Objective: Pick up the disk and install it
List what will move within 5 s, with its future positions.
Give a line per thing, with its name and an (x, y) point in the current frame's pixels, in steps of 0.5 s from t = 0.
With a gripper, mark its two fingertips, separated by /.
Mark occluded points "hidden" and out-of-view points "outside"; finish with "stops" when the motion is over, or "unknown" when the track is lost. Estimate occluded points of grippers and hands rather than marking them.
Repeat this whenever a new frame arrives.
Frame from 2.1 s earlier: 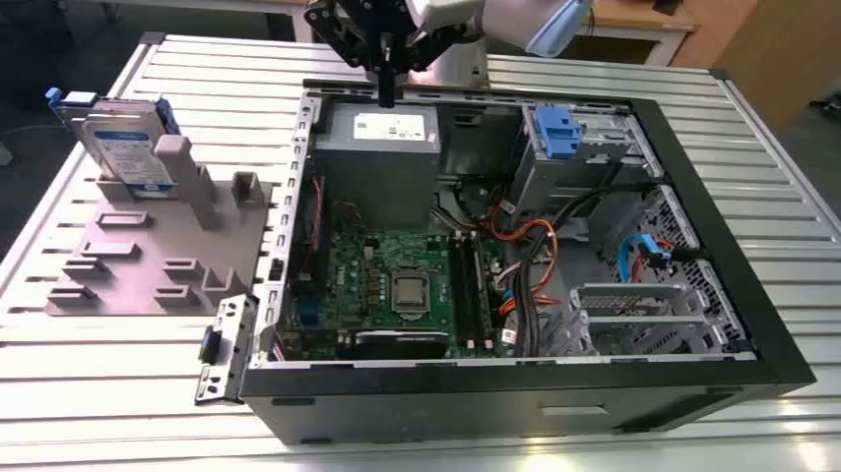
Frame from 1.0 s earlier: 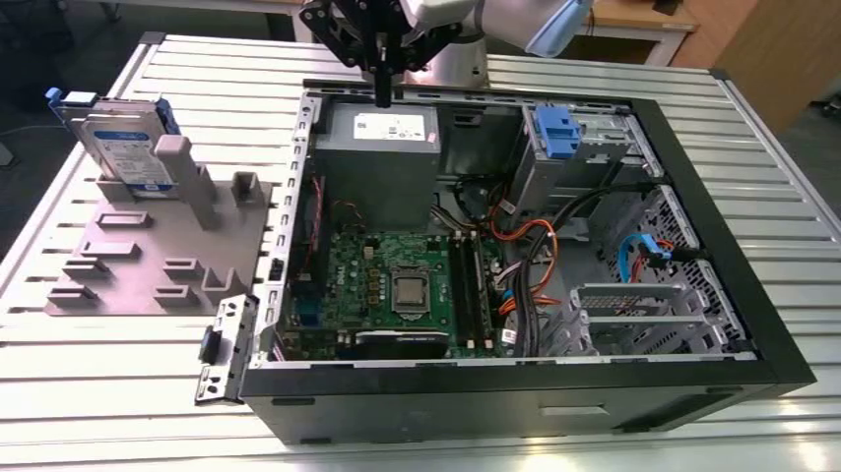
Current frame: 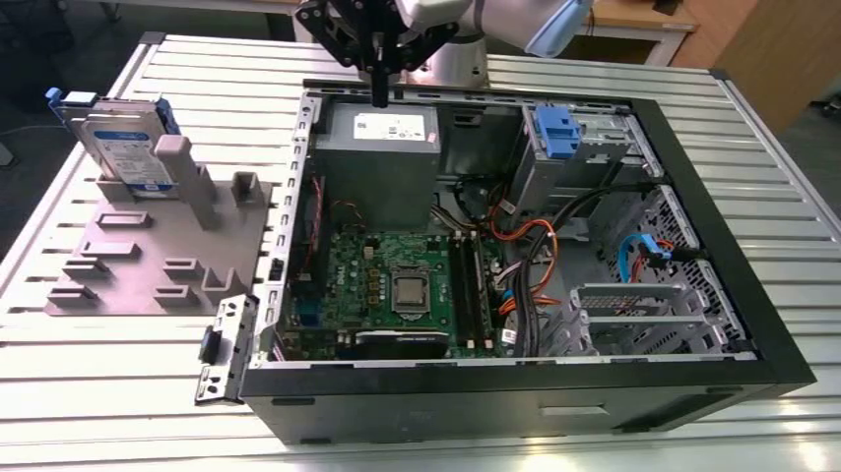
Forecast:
gripper: (384, 103)/(383, 103) (380, 103)/(379, 103) (379, 103)/(379, 103) (378, 103)/(377, 103) (375, 103)/(374, 103) (372, 103)/(371, 103) (371, 103)/(371, 103) (371, 103)/(370, 103) (368, 103)/(367, 103) (362, 103)/(362, 103) (358, 102)/(357, 102)

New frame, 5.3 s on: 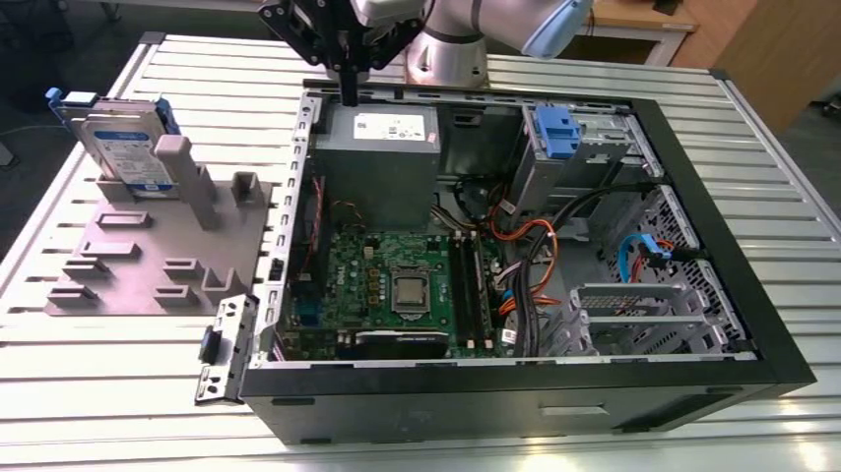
gripper: (355, 102)/(355, 102) (352, 102)/(351, 102) (349, 102)/(348, 102) (348, 102)/(347, 102) (347, 102)/(346, 102) (345, 102)/(345, 102) (342, 102)/(341, 102) (339, 102)/(338, 102) stops

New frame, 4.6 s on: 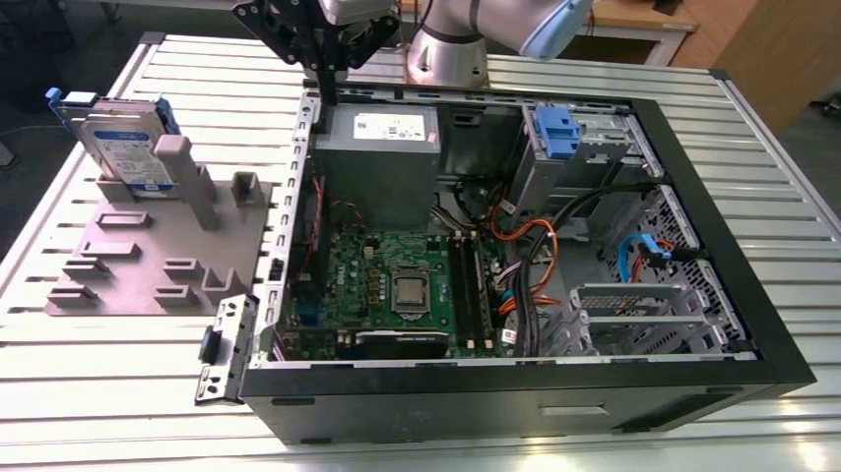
gripper: (336, 102)/(335, 101) (332, 101)/(331, 101) (328, 101)/(327, 101) (325, 101)/(324, 101) (323, 101)/(323, 101) (322, 101)/(321, 101) (321, 101)/(320, 101) (318, 101)/(317, 101) (313, 100)/(312, 100) (307, 99)/(306, 99) (303, 98)/(302, 98)

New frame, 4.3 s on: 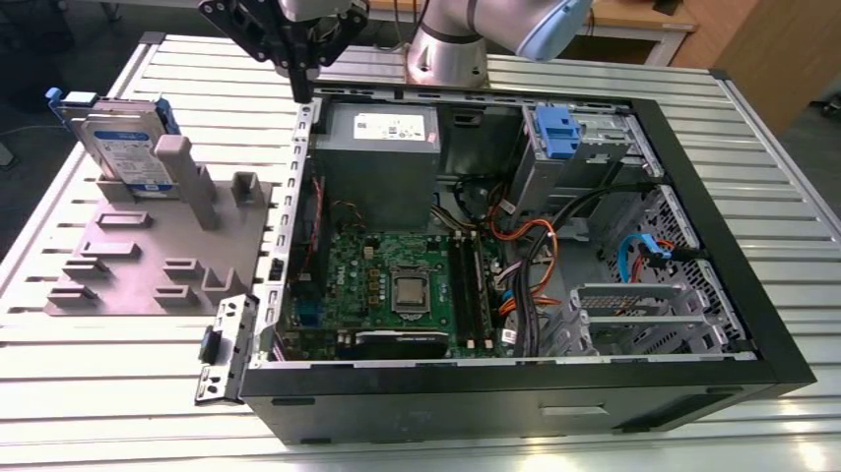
gripper: (309, 99)/(308, 99) (304, 98)/(303, 98) (302, 98)/(301, 98) (301, 98)/(300, 98) (299, 98)/(298, 97) (296, 97)/(295, 97) (292, 97)/(291, 97) (289, 97)/(288, 97) (288, 97)/(288, 97) (285, 97)/(284, 97) (281, 96)/(280, 96)

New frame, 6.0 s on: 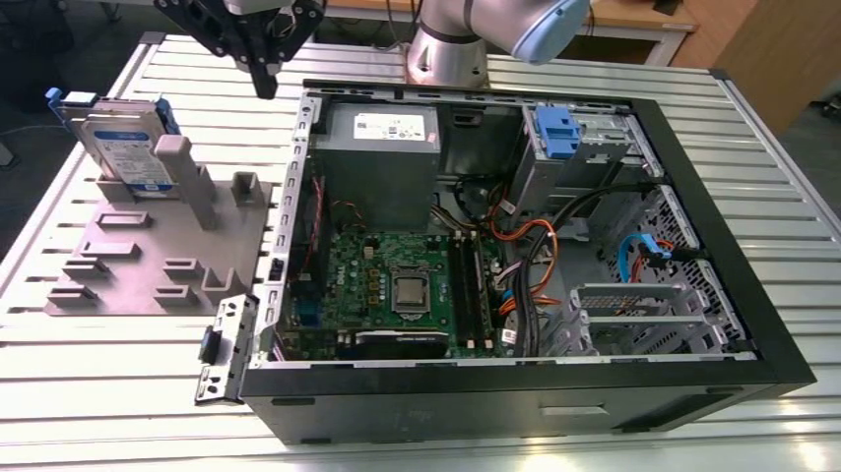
gripper: (273, 95)/(273, 95) (271, 94)/(270, 94) (270, 91)/(270, 91) (270, 89)/(269, 89) (270, 89)/(269, 89) (268, 89)/(267, 89) (262, 89)/(262, 89) (256, 89)/(255, 89) (254, 89)/(253, 89) stops

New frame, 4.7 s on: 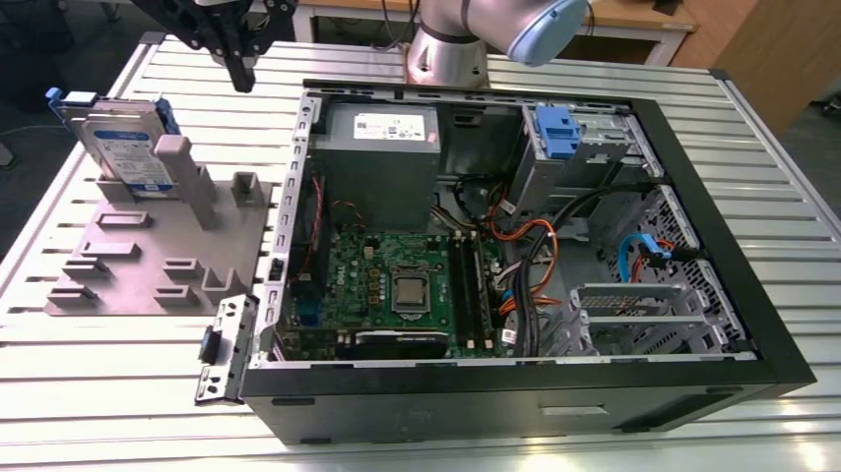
gripper: (251, 88)/(250, 88) (247, 88)/(246, 88) (243, 88)/(242, 88) (242, 88)/(241, 88) (241, 88)/(240, 88) (237, 88)/(236, 88) (232, 88)/(232, 88) (227, 88)/(227, 88) (223, 88)/(222, 88) stops

